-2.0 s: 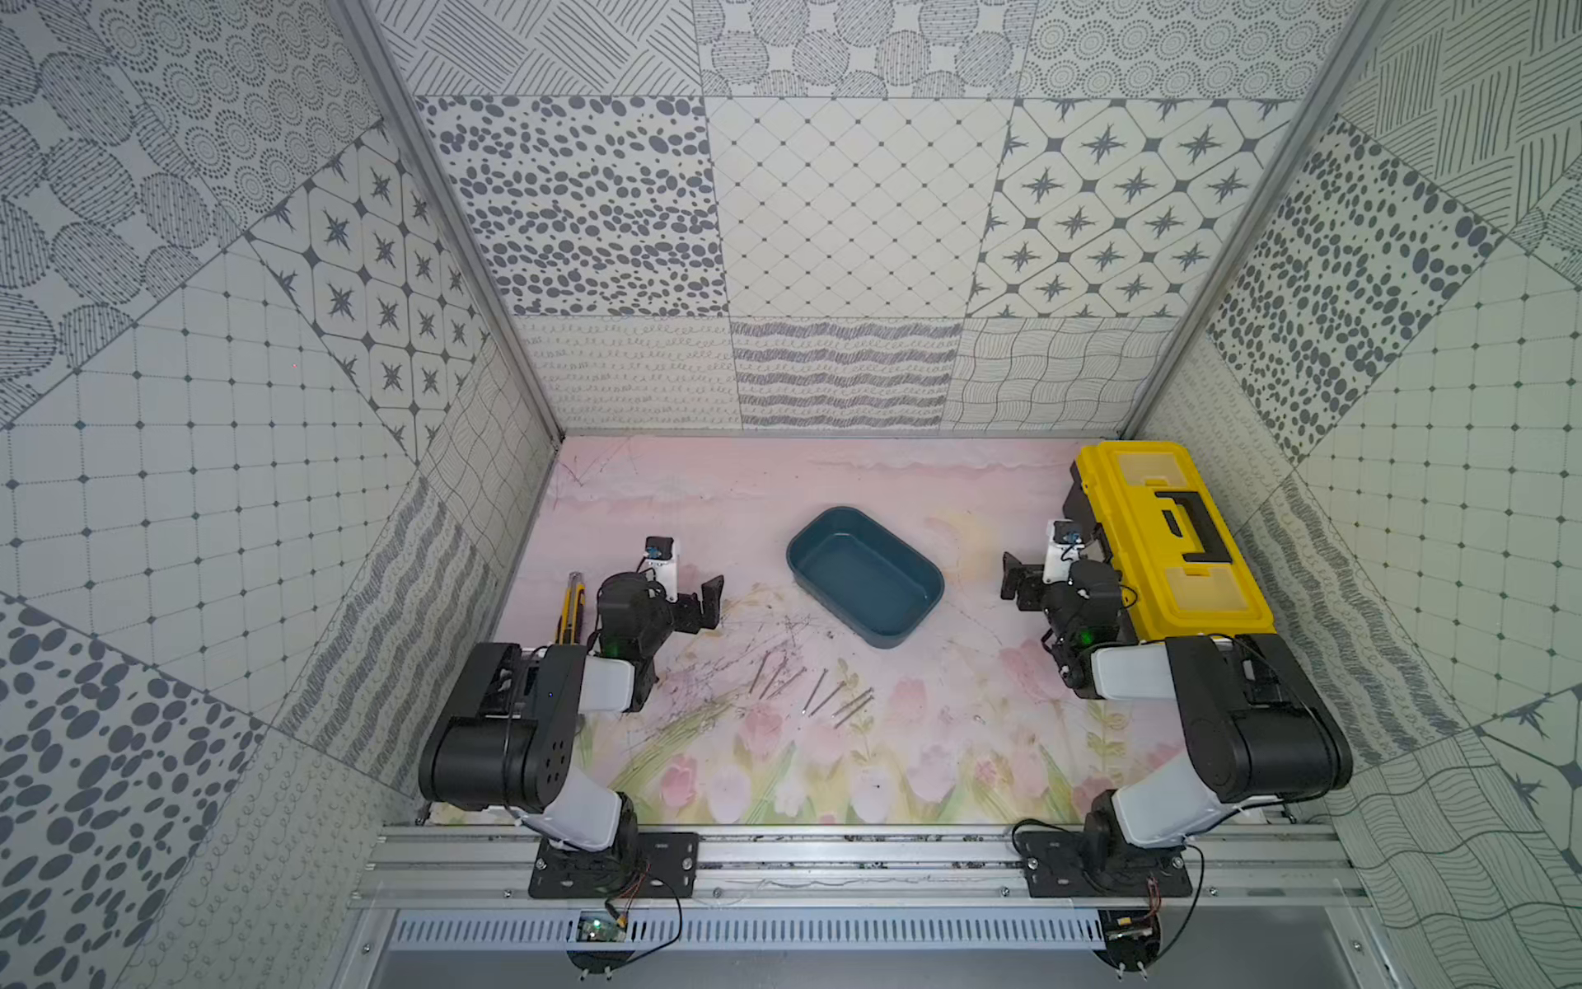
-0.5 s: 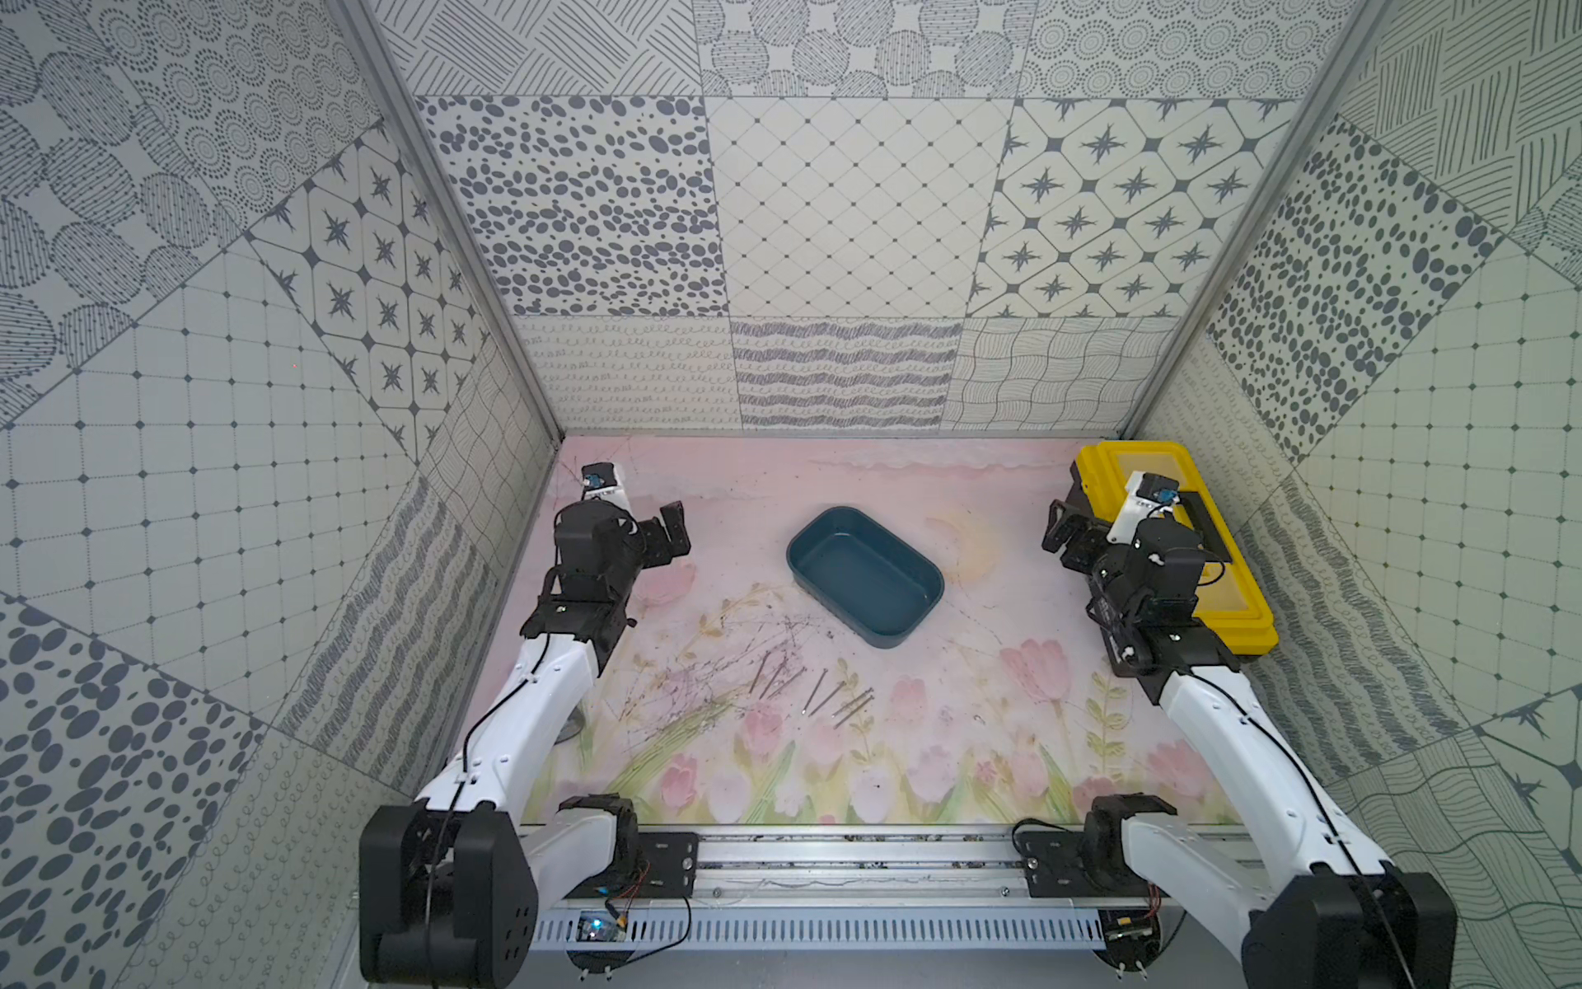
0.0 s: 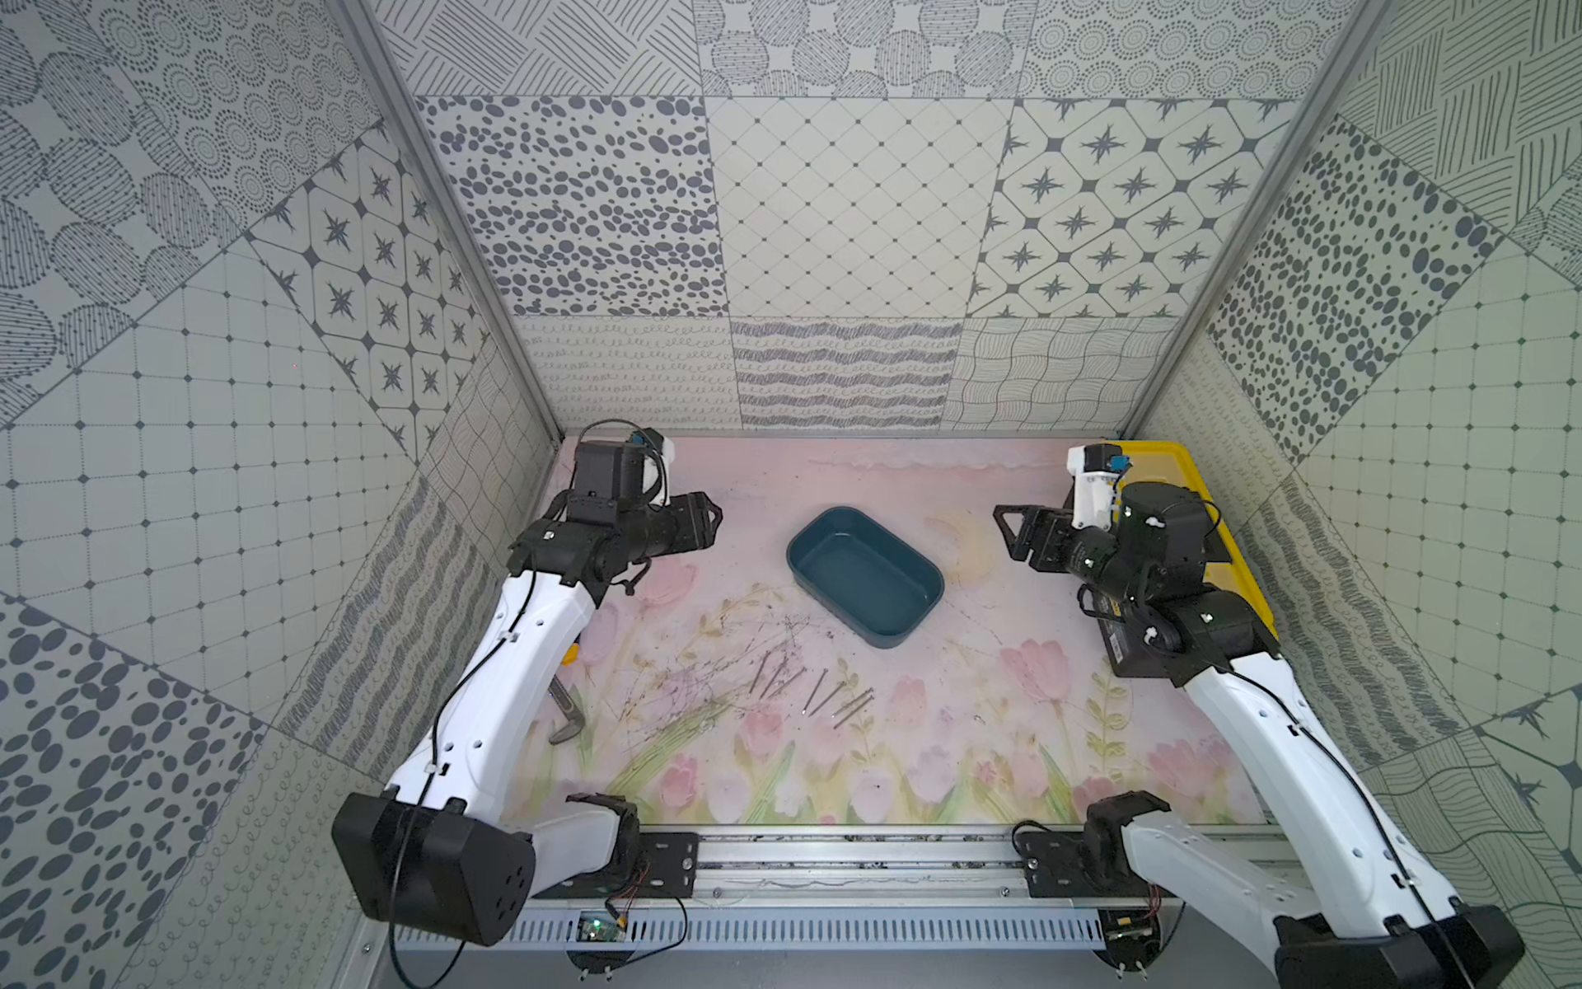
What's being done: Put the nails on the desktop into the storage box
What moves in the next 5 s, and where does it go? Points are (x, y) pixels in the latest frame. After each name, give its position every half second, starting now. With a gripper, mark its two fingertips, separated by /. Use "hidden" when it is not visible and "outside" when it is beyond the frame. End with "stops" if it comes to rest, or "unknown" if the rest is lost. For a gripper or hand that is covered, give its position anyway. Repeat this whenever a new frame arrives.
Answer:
thin steel nail: (759, 673) (759, 673) hidden hidden (759, 673) (759, 673) (759, 673) (759, 673) (759, 674) (762, 659) (781, 621)
robot's left gripper: (678, 520)/(717, 513) (747, 631)/(772, 631) (745, 686)/(764, 687) (759, 670)/(776, 672) (757, 653)/(771, 656) (756, 657)/(768, 659) (756, 665)/(767, 667) (759, 668)/(764, 669) (761, 666)/(763, 667) (764, 649)/(766, 649) (783, 584)/(786, 585)
robot's right gripper: (998, 509)/(1041, 515) (962, 535)/(1000, 533) (954, 554)/(989, 552) stops

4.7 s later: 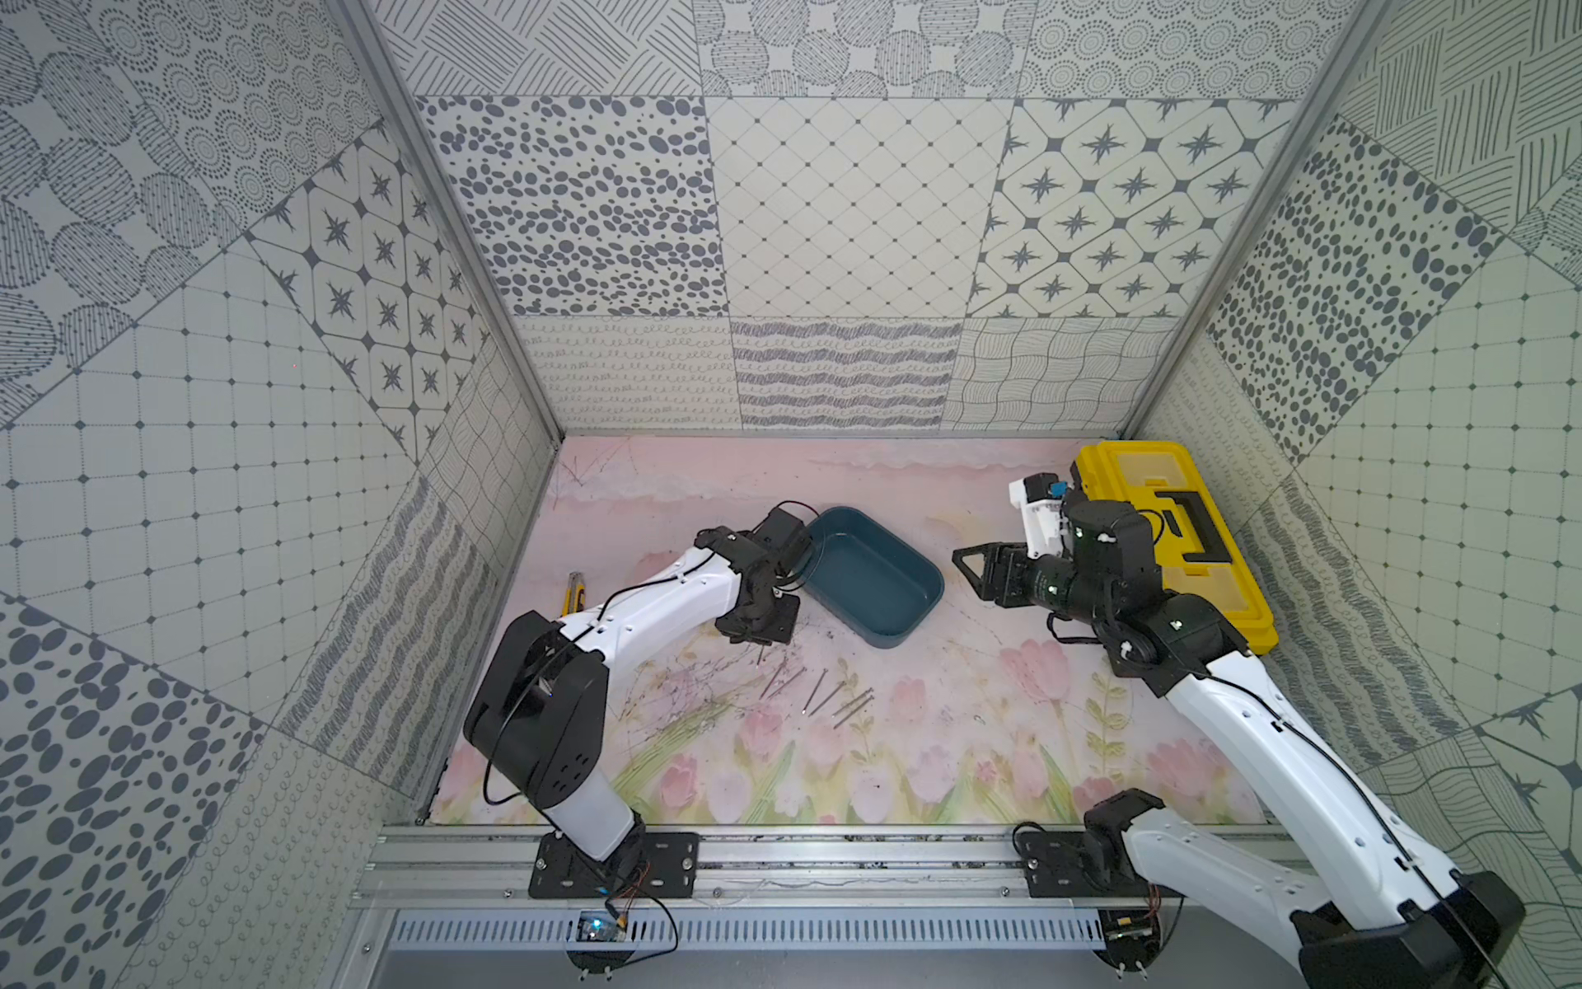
thin steel nail: (764, 650) (792, 601) (821, 551) (822, 554) (823, 556) (824, 558) (825, 560) (826, 561) (826, 561) (826, 561) hidden
robot's left gripper: (765, 636)/(767, 636) (804, 548)/(806, 549) (834, 532)/(836, 533) (840, 541)/(842, 542) (844, 544)/(845, 545) (843, 553)/(845, 554) (838, 560)/(840, 561) (836, 554)/(844, 560) (836, 521)/(852, 532) (795, 550)/(816, 561) (758, 645)/(777, 653)
robot's right gripper: (954, 556)/(986, 555) (956, 555)/(987, 554) (961, 556)/(993, 555) (962, 561)/(994, 560) (958, 564)/(990, 563) (942, 582)/(971, 579) (943, 582)/(973, 578) (946, 580)/(976, 576) (951, 578)/(981, 573) (950, 565)/(987, 555) (926, 574)/(967, 555)

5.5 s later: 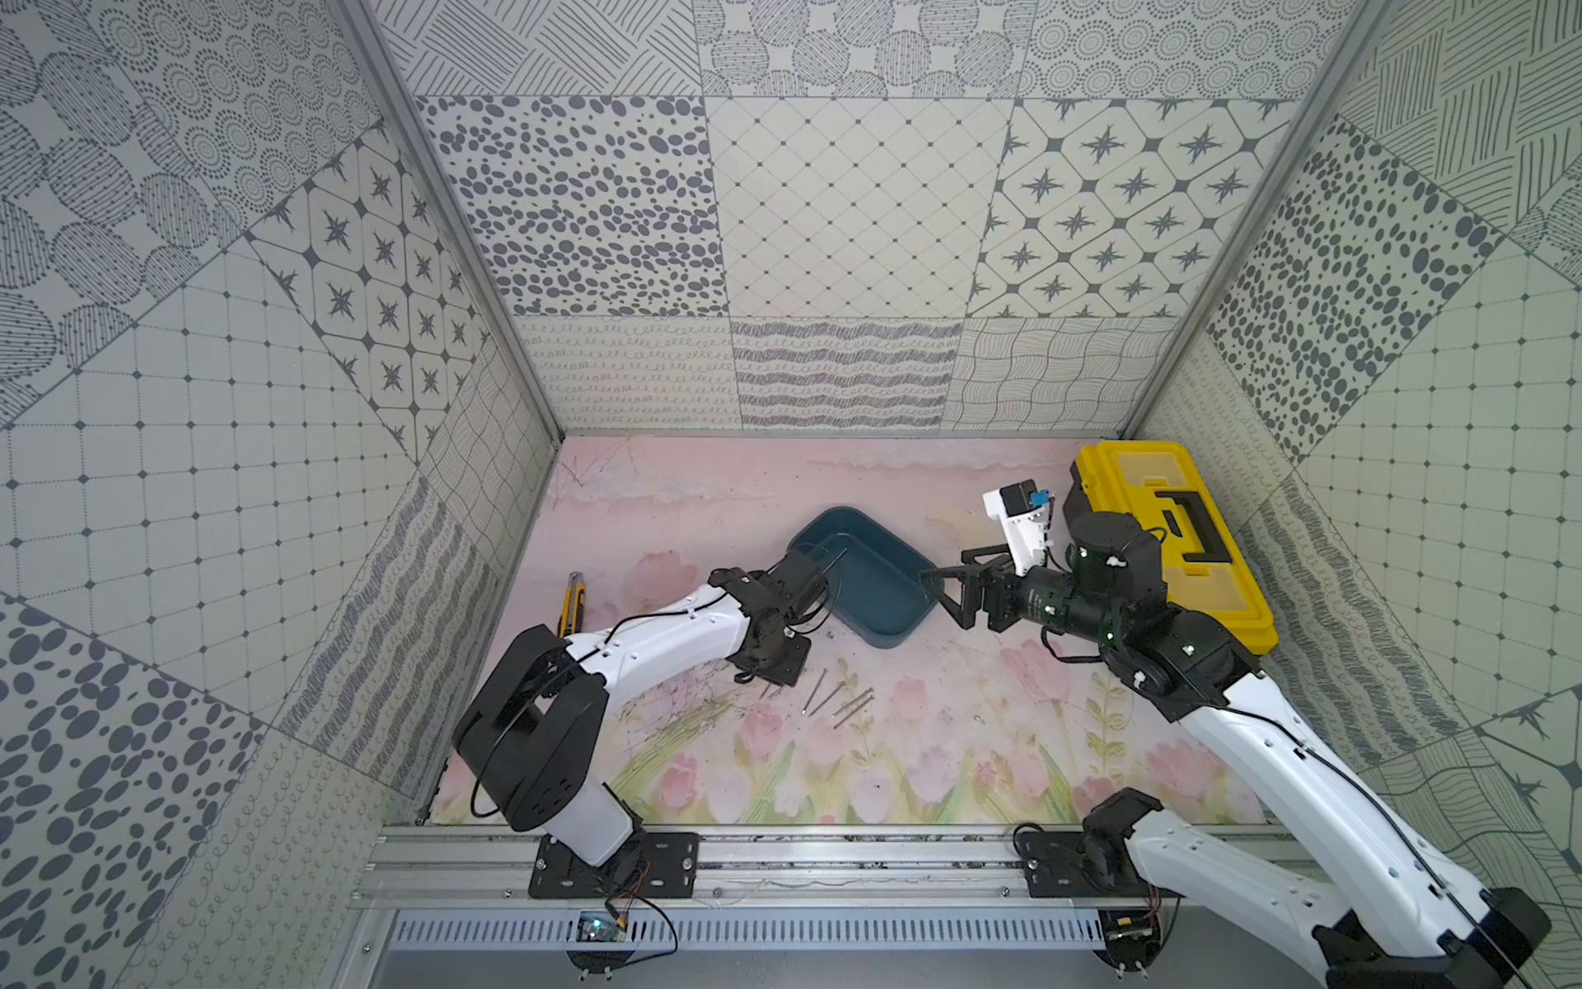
thin steel nail: (774, 677) (774, 677) (774, 677) (774, 677) (774, 677) (774, 677) (774, 672) (789, 628) (818, 564) (842, 556) (847, 567)
robot's left gripper: (769, 666)/(783, 671) (776, 663)/(789, 668) (778, 665)/(789, 669) (775, 664)/(786, 669) (778, 666)/(784, 668) (783, 669)/(784, 670) (783, 666)/(784, 667) (789, 621)/(790, 622) (832, 541)/(833, 542) (860, 539)/(861, 540) (863, 556)/(864, 557)
robot's right gripper: (921, 577)/(962, 557) (920, 577)/(961, 558) (918, 578)/(960, 560) (918, 578)/(960, 560) (925, 575)/(968, 556) (929, 575)/(973, 554) (929, 575)/(973, 554) (929, 574)/(973, 553) (945, 571)/(992, 549) (953, 573)/(1002, 551) (955, 574)/(1005, 553)

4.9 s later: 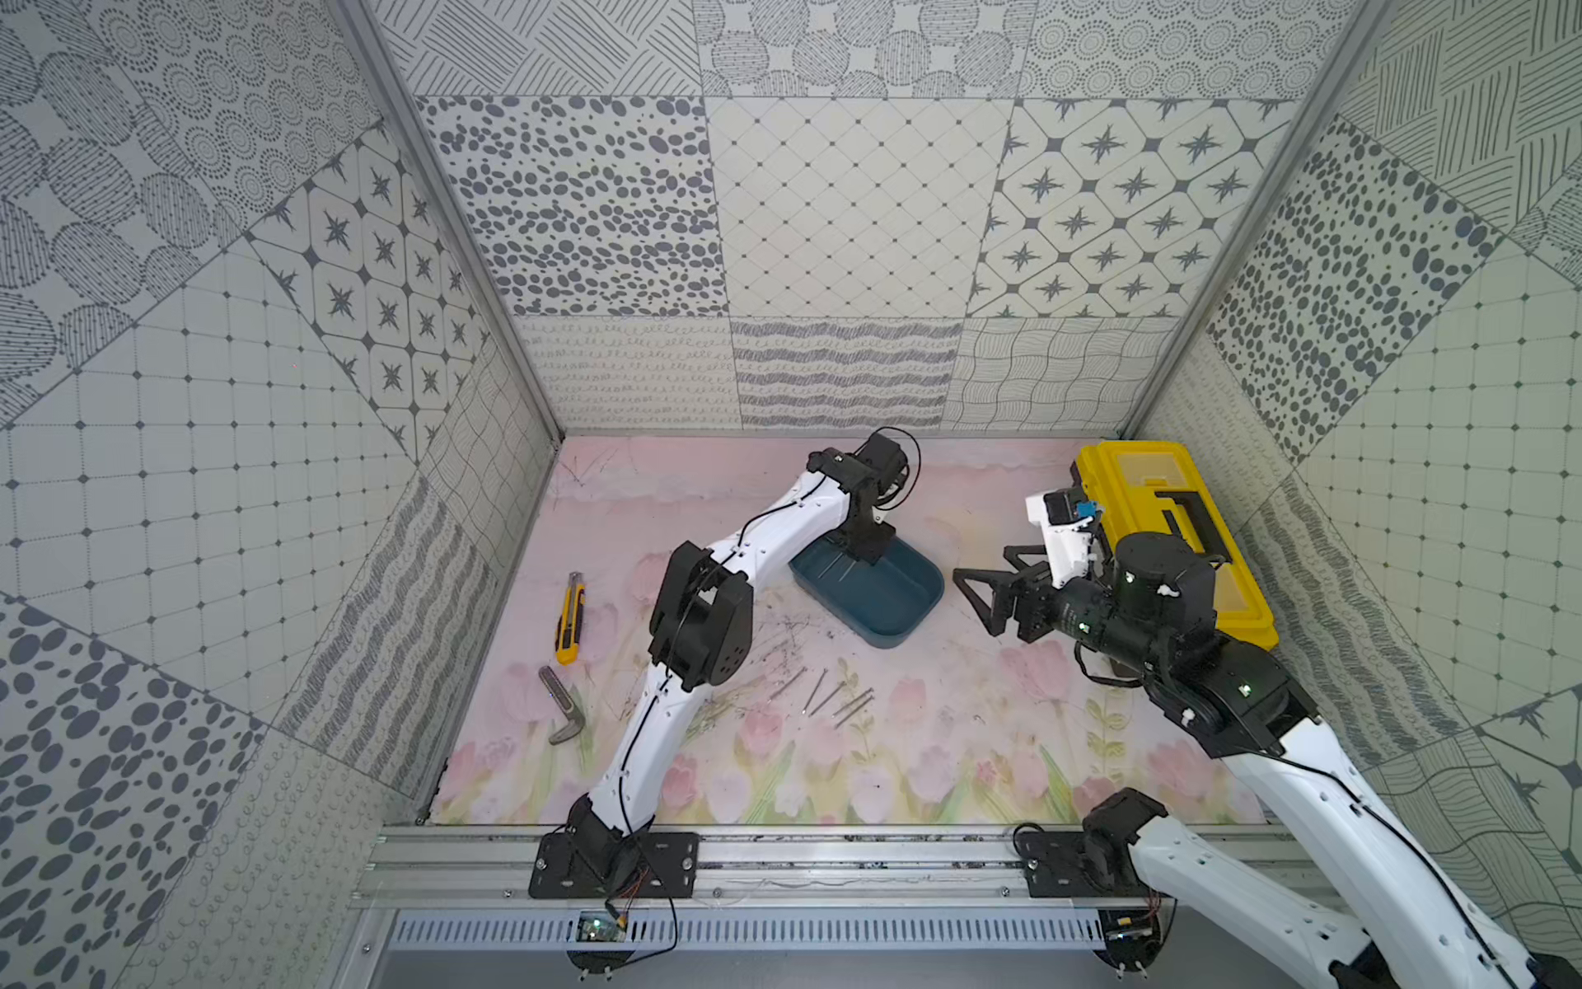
robot's left gripper: (863, 553)/(864, 554) (860, 571)/(861, 572) (858, 567)/(859, 567) (854, 556)/(855, 557) (851, 556)/(853, 558) (844, 541)/(862, 554) (835, 530)/(855, 543) (789, 610)/(805, 617) (781, 666)/(791, 669) (794, 666)/(805, 670) (795, 672)/(806, 677)

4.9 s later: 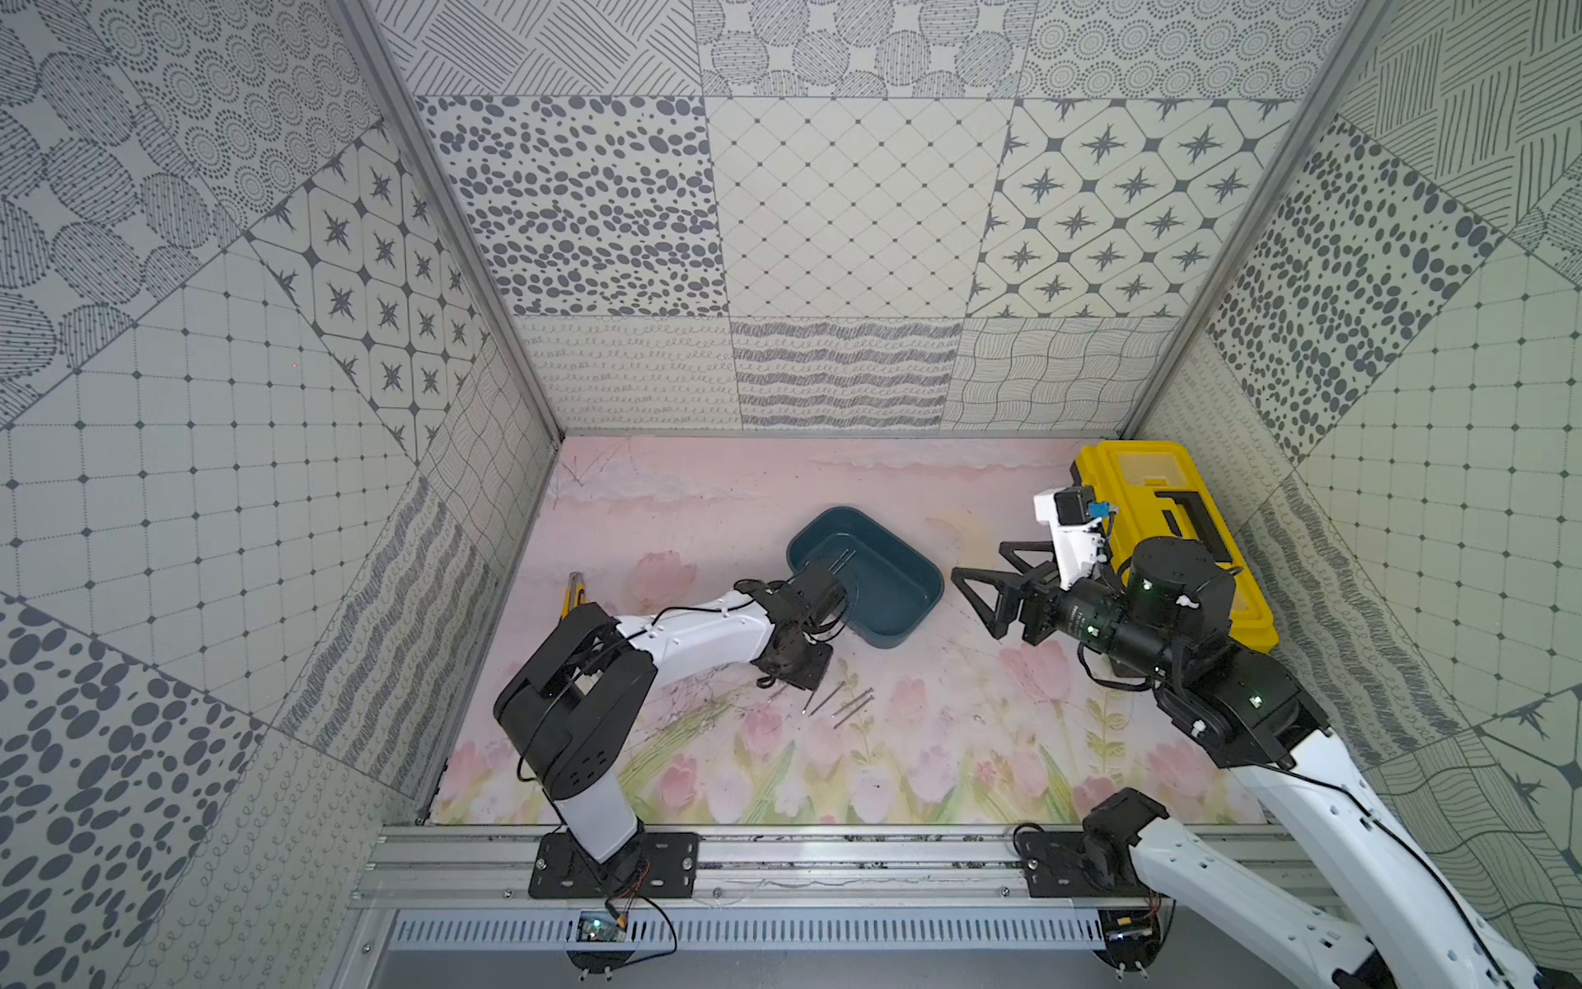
thin steel nail: (786, 682) (786, 682) (788, 685) (788, 688) (788, 690) hidden hidden hidden (850, 569) stops
robot's left gripper: (797, 670)/(808, 674) (792, 675)/(803, 680) (795, 677)/(798, 678) (796, 677)/(797, 678) (792, 679)/(793, 679) (803, 631)/(804, 632) (851, 559)/(852, 560) stops

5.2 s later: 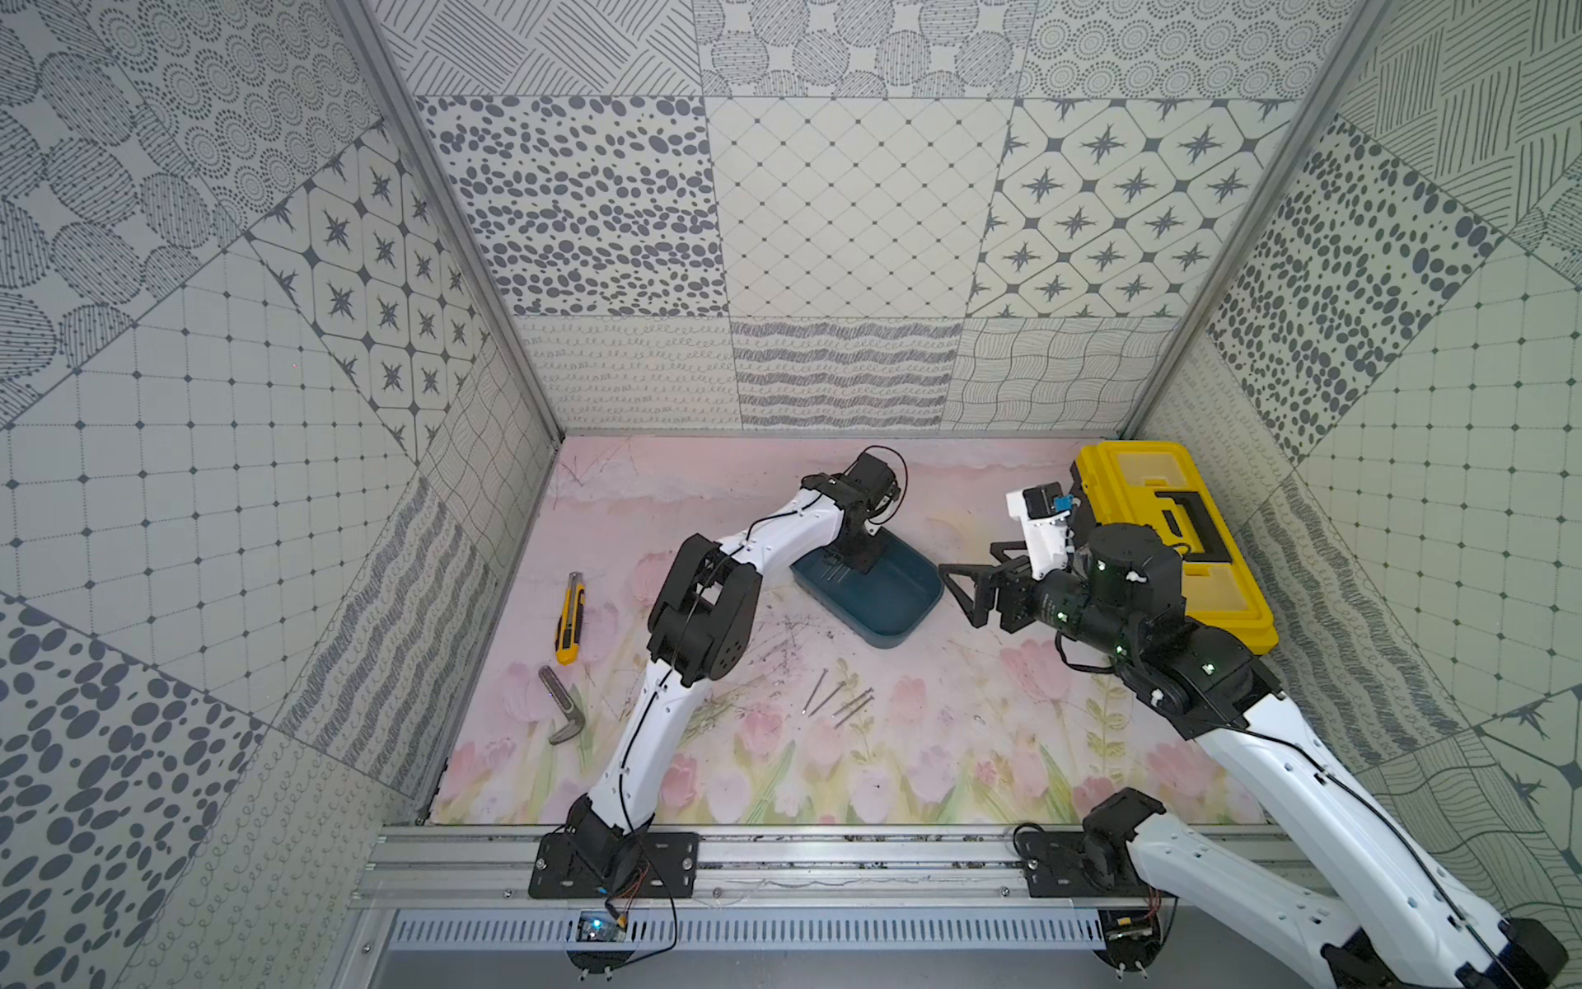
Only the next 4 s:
robot's left gripper: (860, 559)/(861, 560) (858, 563)/(859, 563) (856, 563)/(859, 565) (855, 553)/(866, 561) (851, 551)/(863, 559) (803, 631)/(816, 637) (802, 686)/(811, 689) (820, 688)/(829, 690) (818, 677)/(829, 681)
robot's right gripper: (940, 569)/(991, 549) (940, 568)/(991, 548) (940, 567)/(992, 547) (940, 568)/(991, 547) (952, 567)/(1003, 544) (945, 582)/(993, 559) (934, 604)/(980, 583) stops

